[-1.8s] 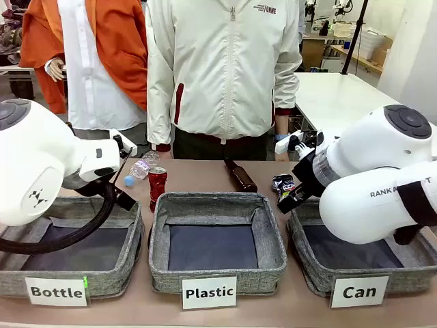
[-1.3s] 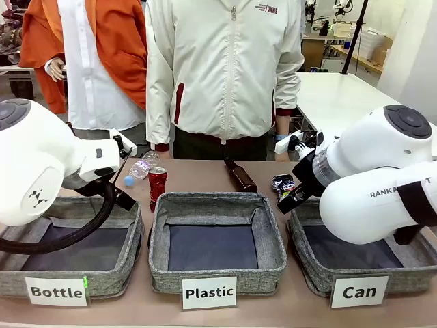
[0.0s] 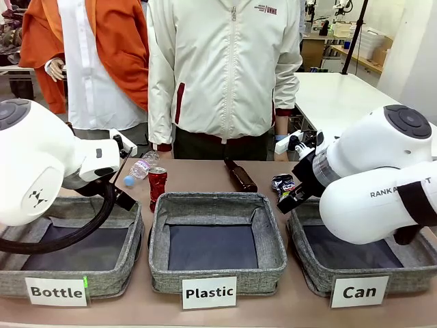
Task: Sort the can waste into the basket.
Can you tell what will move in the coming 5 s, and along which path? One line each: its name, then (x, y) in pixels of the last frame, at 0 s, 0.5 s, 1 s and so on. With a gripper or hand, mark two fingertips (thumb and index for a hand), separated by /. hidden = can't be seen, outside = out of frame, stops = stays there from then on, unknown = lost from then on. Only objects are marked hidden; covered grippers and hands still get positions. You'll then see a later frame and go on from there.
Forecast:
brown glass bottle: (241, 176) (241, 176) (241, 176) (241, 176) (241, 176) (241, 176) (241, 176) (240, 154) (232, 130) (206, 123) (135, 173)
hand on the left: (171, 165)/(166, 172) (171, 165)/(166, 172) (171, 165)/(166, 172) (171, 165)/(166, 172) (171, 164)/(166, 172) (171, 164)/(165, 172) (171, 163)/(165, 170) (175, 160)/(170, 168) (213, 117)/(213, 144) (212, 110)/(199, 137) (150, 163)/(118, 181)
hand on the right: (277, 163)/(281, 171) (276, 163)/(280, 171) (275, 163)/(279, 171) (274, 162)/(279, 170) (266, 157)/(270, 164) (247, 148)/(251, 159) (227, 174)/(257, 189) (239, 144)/(249, 165) (240, 130)/(235, 144) (233, 130)/(226, 139) (248, 150)/(249, 156)
robot's left gripper: (130, 208)/(106, 192) (138, 212)/(114, 196) (87, 191)/(78, 181) outside outside outside outside (30, 168)/(35, 184) (87, 183)/(86, 181) (95, 157)/(90, 156) (62, 134)/(72, 136)
robot's right gripper: (303, 191)/(281, 208) (303, 192)/(280, 209) (326, 178)/(306, 176) (429, 157)/(425, 124) outside outside stops

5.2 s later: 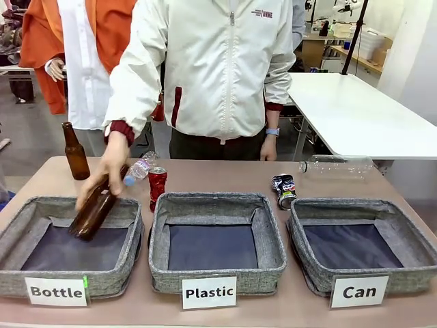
brown glass bottle: (98, 205) (81, 241) (74, 259) stops
small plastic bottle with blue cap: (142, 167) (142, 167) (142, 167) (142, 167) (142, 167) (142, 167) (142, 167) (142, 167) (142, 167) (148, 165) (179, 156)
hand on the left: (116, 193)/(78, 208) (113, 208)/(71, 225) (125, 176)/(103, 186) (184, 139)/(179, 149) (166, 162)/(160, 169) (151, 164)/(146, 171) (150, 165)/(144, 173) (167, 158)/(160, 166) (171, 145)/(159, 155) (161, 162)/(128, 168) (185, 147)/(171, 171)
hand on the right: (262, 160)/(266, 166) (263, 160)/(267, 167) (263, 162)/(267, 168) (256, 163)/(261, 170) (246, 162)/(251, 169) (240, 161)/(244, 169) (240, 162)/(245, 169) (246, 163)/(251, 170) (255, 164)/(259, 172) (260, 165)/(264, 172) (261, 165)/(265, 172)
robot's left gripper: outside outside outside outside (86, 145)/(79, 135) (122, 187)/(124, 167) (119, 178)/(120, 159) (127, 172)/(127, 154) (126, 174)/(130, 159) (13, 144)/(19, 124) outside

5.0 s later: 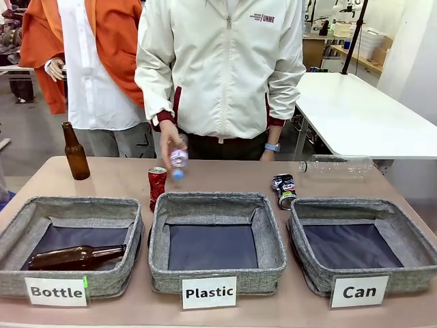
small plastic bottle with blue cap: (179, 156) (208, 152) (203, 196) (223, 260) (223, 252) (223, 251) (223, 257) (223, 260) stops
hand on the left: (185, 147)/(171, 171) (212, 140)/(202, 169) (221, 181)/(184, 208) (230, 163)/(206, 185) (217, 153)/(216, 162) (189, 161)/(183, 169) (176, 163)/(170, 171) (167, 167)/(161, 174) (167, 167)/(161, 174) (170, 165)/(164, 173) (182, 163)/(176, 171)
hand on the right: (261, 165)/(265, 172) (262, 164)/(266, 172) (268, 163)/(272, 171) (275, 164)/(279, 171) (278, 164)/(282, 172) (271, 163)/(275, 171) (261, 162)/(265, 170) (258, 163)/(263, 170) (259, 161)/(264, 168) (259, 161)/(264, 168) (272, 148)/(277, 152)
robot's left gripper: outside outside (30, 135)/(21, 121) (89, 142)/(79, 126) (62, 144)/(56, 130) (108, 162)/(105, 145) (133, 180)/(134, 163) (137, 179)/(139, 163) (142, 187)/(147, 171) (151, 191)/(157, 176) (155, 196)/(162, 182)

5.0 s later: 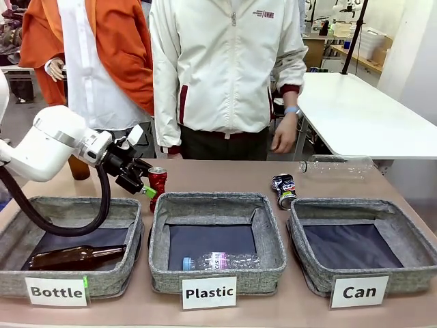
small plastic bottle with blue cap: (223, 262) (223, 262) (223, 262) (223, 262) (223, 262) (223, 262) (223, 262) (223, 262) (234, 263) stops
large clear plastic bottle: (337, 167) (337, 167) (324, 160) (303, 147) (283, 153) (262, 172) (242, 191) (217, 229) (214, 244) stops
dented red can: (158, 189) (158, 189) (159, 189) (160, 189) (144, 187) (115, 183) (87, 180) (97, 174) (129, 178) (142, 180) (243, 166)
hand on the left: (182, 163)/(176, 171) (183, 162)/(177, 170) (184, 162)/(179, 170) (186, 162)/(181, 170) (186, 162)/(180, 169) (183, 160)/(178, 168) (181, 158)/(176, 167) (180, 158)/(175, 167) (180, 160)/(175, 168) (173, 163)/(168, 171) (170, 166)/(164, 174)
hand on the right: (272, 148)/(277, 152) (301, 150)/(318, 167) (309, 145)/(320, 166) (303, 136)/(294, 155) (291, 143)/(269, 161) (276, 161)/(244, 179) (261, 179)/(218, 197) (255, 176)/(231, 205) (257, 154)/(237, 184) (248, 150)/(248, 161) (257, 149)/(261, 157)
robot's left gripper: (155, 196)/(162, 182) (160, 196)/(167, 186) (165, 196)/(168, 190) (166, 195)/(169, 192) (150, 169)/(152, 165) (89, 161)/(95, 155) (77, 189)/(84, 180) (95, 183)/(101, 174) (136, 189)/(143, 179) (140, 190)/(146, 181) (243, 180)/(246, 169)

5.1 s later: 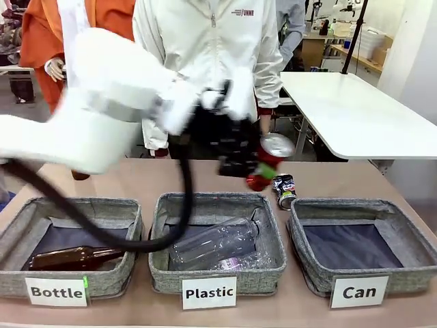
brown glass bottle: (76, 153) (76, 153) (76, 153) (76, 153) (76, 153) (76, 153) (92, 154) (155, 149) (179, 140) (151, 153) (93, 188)
dented red can: (268, 163) (288, 184) (308, 205) (329, 227) (345, 244) stops
hand on the left: (169, 167)/(164, 174) outside outside outside outside (91, 146)/(74, 146) (103, 156)/(87, 157) (169, 151)/(149, 161) (194, 135)/(174, 151) (168, 144)/(147, 160) (112, 181)/(87, 183)
hand on the right: (260, 149)/(264, 157) outside outside outside outside outside (274, 165)/(278, 172) stops
robot's left gripper: (270, 175)/(273, 165) (351, 193)/(354, 183) (353, 232)/(363, 202) (355, 225)/(363, 198) (352, 222)/(361, 190) (333, 213)/(332, 187) (237, 172)/(241, 161) (45, 121)/(66, 134) outside outside outside
robot's right gripper: outside outside outside outside outside outside outside (414, 164)/(433, 125) (405, 165)/(416, 128) stops

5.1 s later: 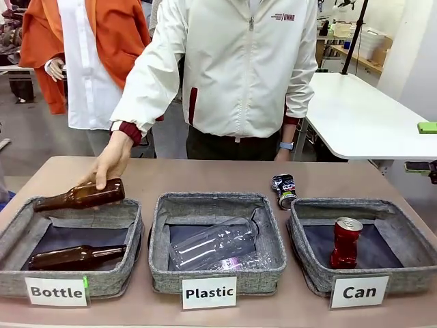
brown glass bottle: (82, 195) (83, 223) (88, 231) stops
hand on the left: (100, 188)/(75, 187) (103, 219)/(69, 224) (127, 203)/(100, 208) (153, 164)/(138, 170) (175, 159)/(168, 167) (165, 167)/(160, 173) (163, 168)/(158, 175) (162, 169)/(156, 176) outside outside outside
hand on the right: (275, 163)/(280, 171) (277, 161)/(282, 169) (274, 161)/(279, 169) (266, 163)/(271, 170) (255, 163)/(260, 170) (253, 161)/(258, 169) (254, 161)/(259, 168) (254, 161)/(259, 168) (257, 161)/(262, 169) (261, 163)/(266, 171) (265, 165)/(270, 172)
robot's left gripper: outside outside outside (3, 186)/(6, 202) (56, 175)/(54, 190) (51, 180)/(49, 194) stops
robot's right gripper: (404, 165)/(416, 129) (404, 166)/(416, 129) (390, 171)/(387, 143) (334, 157)/(307, 155) (334, 158)/(308, 156) (313, 174)/(287, 174) (304, 184)/(278, 184) (295, 191)/(270, 192) (294, 194)/(269, 196) (285, 196)/(275, 196) (282, 195)/(276, 196)

